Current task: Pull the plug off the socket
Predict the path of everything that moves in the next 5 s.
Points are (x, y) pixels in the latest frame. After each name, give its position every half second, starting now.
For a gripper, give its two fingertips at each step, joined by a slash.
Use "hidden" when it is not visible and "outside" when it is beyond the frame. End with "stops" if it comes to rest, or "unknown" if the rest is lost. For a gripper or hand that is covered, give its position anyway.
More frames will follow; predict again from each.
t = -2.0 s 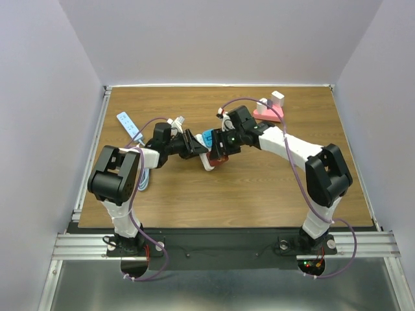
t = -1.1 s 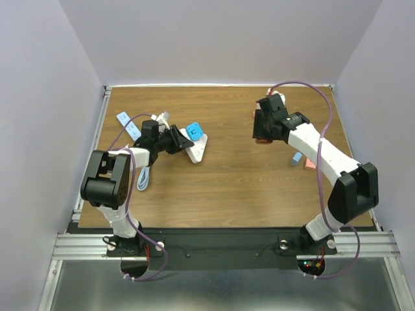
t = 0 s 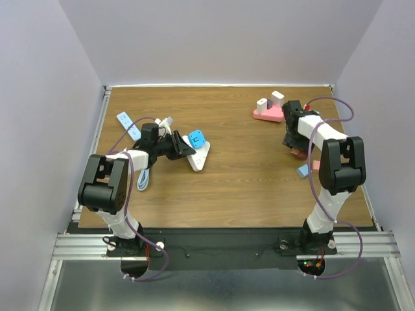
white triangular socket: (197, 152) (209, 156) (218, 162) (219, 163) (219, 162) (219, 163) (222, 162) (214, 155) (190, 146) (167, 140) (160, 137)
dark red cube plug: (300, 152) (274, 146) (274, 146) (274, 146) (274, 146) (274, 146) (274, 146) (274, 146) (283, 146) (307, 150) (317, 150)
bright blue square plug: (196, 139) (209, 143) (217, 149) (219, 151) (218, 150) (217, 150) (221, 150) (232, 144) (262, 145) (291, 151) (291, 153)
robot's left gripper: (190, 153)/(195, 151) (203, 157)/(207, 156) (210, 162)/(213, 162) (211, 164)/(215, 163) (211, 163)/(215, 162) (211, 164)/(215, 163) (213, 163)/(217, 162) (209, 159)/(213, 158) (177, 146)/(181, 143) (163, 144)/(168, 141) (147, 139)/(156, 131)
robot's right gripper: (294, 147)/(311, 153) (238, 138)/(253, 140) (218, 147)/(230, 146) (214, 152)/(221, 151) (216, 151)/(218, 150) (211, 153)/(214, 153) (215, 153)/(218, 152) (225, 142)/(229, 142) (259, 146)/(263, 146) (300, 152)/(304, 154) (282, 141)/(302, 148)

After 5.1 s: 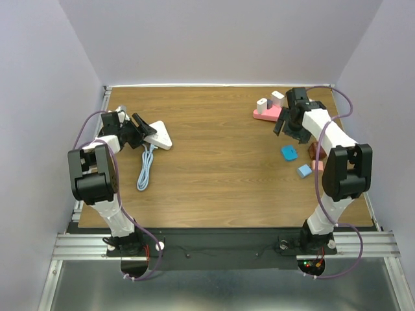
pink triangular socket: (269, 113) (269, 113) (269, 113) (268, 113) (266, 118) (246, 143) (241, 158) (242, 159) (243, 159) (244, 159) (249, 157)
slim white charger plug: (262, 106) (262, 106) (262, 106) (261, 105) (257, 113) (235, 142) (228, 161) (229, 163) (230, 163) (233, 163) (239, 162)
square white charger plug: (278, 98) (278, 98) (278, 98) (276, 97) (270, 103) (240, 127) (230, 143) (233, 143) (233, 143) (234, 144) (239, 143)
small dark grey plug: (270, 104) (270, 104) (270, 104) (268, 103) (264, 110) (238, 136) (231, 153) (233, 154) (234, 154) (235, 154) (241, 154)
robot's left gripper: (146, 139)/(156, 131) (148, 133)/(157, 125) (151, 142)/(159, 134) (151, 143)/(159, 135) (156, 143)/(164, 135) (181, 136)/(192, 132) (207, 148)/(220, 148) (219, 163)/(232, 163) (229, 162)/(234, 162) (229, 163)/(234, 162) (239, 162)/(244, 159)
robot's right gripper: (281, 135)/(301, 143) (273, 115)/(286, 129) (276, 115)/(284, 130) (277, 114)/(279, 120) (276, 116)/(278, 121) (255, 136)/(259, 140) (246, 151)/(252, 154) (247, 152)/(253, 155) (248, 153)/(255, 156) (248, 154)/(263, 162) (248, 157)/(260, 164)

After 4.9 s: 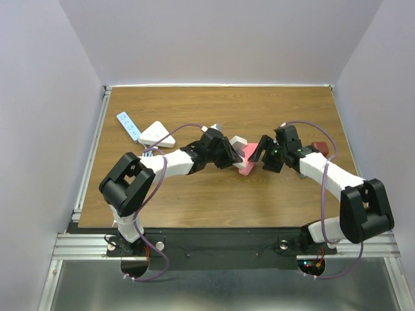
pink triangular socket: (248, 157) (251, 157) (248, 157) (239, 158) (250, 153) (274, 128) (288, 127) (286, 135) (270, 144) (253, 159) (249, 158)
slim white charger plug: (238, 162) (242, 162) (239, 161) (229, 163) (220, 151) (233, 160) (266, 163) (283, 168) stops
square white charger plug: (238, 143) (241, 143) (238, 143) (227, 144) (242, 138) (269, 109) (286, 107) (283, 115) (259, 128) (238, 147) (235, 146)
small dark grey plug: (240, 154) (243, 154) (241, 153) (230, 154) (243, 149) (267, 122) (283, 120) (281, 127) (260, 140) (242, 157) (239, 157)
robot's left gripper: (237, 162)/(242, 160) (241, 163)/(246, 160) (237, 162)/(242, 159) (226, 163)/(231, 161) (217, 152)/(221, 150) (224, 161)/(229, 159) (264, 163)/(268, 162) (270, 168)/(284, 164) (236, 157)/(251, 153) (219, 157)/(232, 152) (233, 158)/(242, 151)
robot's right gripper: (248, 159)/(262, 167) (249, 153)/(255, 157) (249, 153)/(255, 156) (240, 155)/(245, 158) (251, 151)/(257, 154) (267, 129)/(273, 133) (292, 120)/(299, 125) (290, 127)/(297, 132) (268, 139)/(275, 142) (249, 153)/(255, 155) (244, 154)/(251, 155)

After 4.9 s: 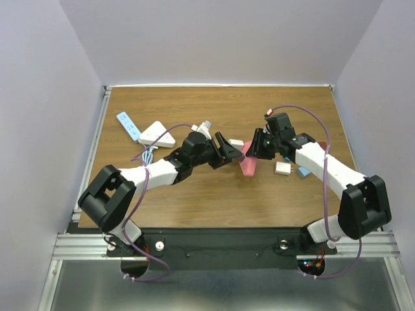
pink triangular socket: (249, 158) (247, 158) (246, 159) (241, 161) (231, 159) (248, 159) (263, 139) (272, 133) (275, 136) (270, 142) (255, 154)
square white charger plug: (235, 146) (234, 145) (233, 146) (229, 147) (218, 145) (236, 146) (255, 123) (266, 114) (270, 117) (263, 124) (242, 142)
small dark grey plug: (239, 157) (237, 156) (237, 157) (232, 158) (221, 157) (219, 148) (223, 158) (245, 163) (266, 162) (275, 162) (275, 162)
robot's left gripper: (231, 159)/(241, 153) (232, 163)/(239, 156) (236, 161)/(240, 157) (231, 161)/(235, 157) (218, 158)/(222, 153) (217, 148)/(221, 144) (220, 158)/(225, 155) (261, 157)/(265, 156) (274, 162)/(287, 157) (242, 155)/(256, 149) (213, 148)/(229, 148)
robot's right gripper: (245, 154)/(252, 156) (244, 153)/(250, 155) (242, 156)/(249, 158) (242, 156)/(248, 158) (232, 153)/(238, 156) (251, 153)/(258, 154) (262, 134)/(270, 137) (278, 126)/(285, 130) (279, 130)/(287, 134) (277, 134)/(284, 137) (252, 149)/(260, 151)

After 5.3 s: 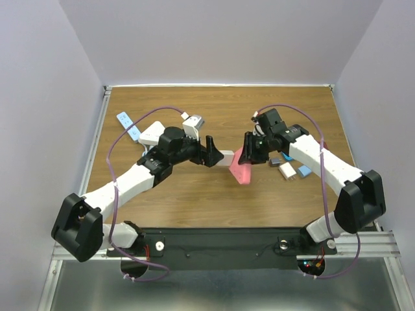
pink triangular socket: (241, 166) (236, 170) (233, 172) (239, 171) (237, 166) (206, 157) (180, 157) (175, 160) stops
square white charger plug: (224, 158) (219, 163) (217, 165) (204, 153) (195, 144) (188, 145) (184, 147) (196, 153) (231, 160) (261, 166) (260, 169)
robot's left gripper: (207, 150)/(223, 156) (199, 158)/(214, 168) (216, 166)/(221, 170) (204, 158)/(210, 161) (198, 146)/(204, 149) (188, 143)/(195, 144) (185, 149)/(192, 149) (191, 149)/(197, 150) (237, 164)/(242, 165) (263, 169)/(269, 168) (254, 165)/(270, 163)
robot's right gripper: (237, 163)/(244, 164) (228, 166)/(234, 167) (229, 169)/(234, 170) (234, 167)/(240, 168) (241, 164)/(248, 165) (207, 153)/(212, 154) (174, 158)/(187, 161) (215, 140)/(234, 146) (258, 129)/(279, 140) (266, 135)/(288, 145) (268, 136)/(291, 146)

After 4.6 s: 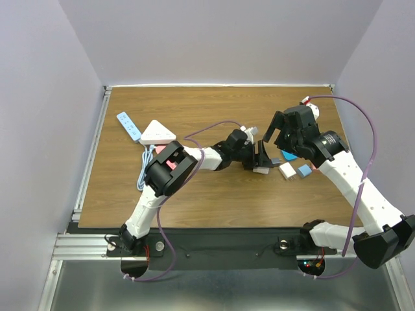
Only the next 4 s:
square white charger plug: (261, 167) (260, 169) (258, 170) (258, 170) hidden (280, 153) stops
small dark grey plug: (275, 162) (275, 162) (275, 162) hidden hidden hidden (281, 142) stops
robot's left gripper: (262, 168)/(274, 166) (249, 164)/(266, 161) (228, 150)/(239, 148) (203, 149)/(214, 145) (192, 151)/(203, 146) (187, 152)/(199, 148) (170, 150)/(188, 144) (155, 148)/(175, 143) (152, 148)/(173, 143)
robot's right gripper: (266, 135)/(288, 145) (270, 137)/(293, 147) (266, 162)/(266, 162) (249, 176)/(249, 176) (267, 172)/(267, 172) (279, 153)/(279, 153) (277, 125)/(299, 133) (291, 134)/(313, 145) (304, 140)/(325, 152)

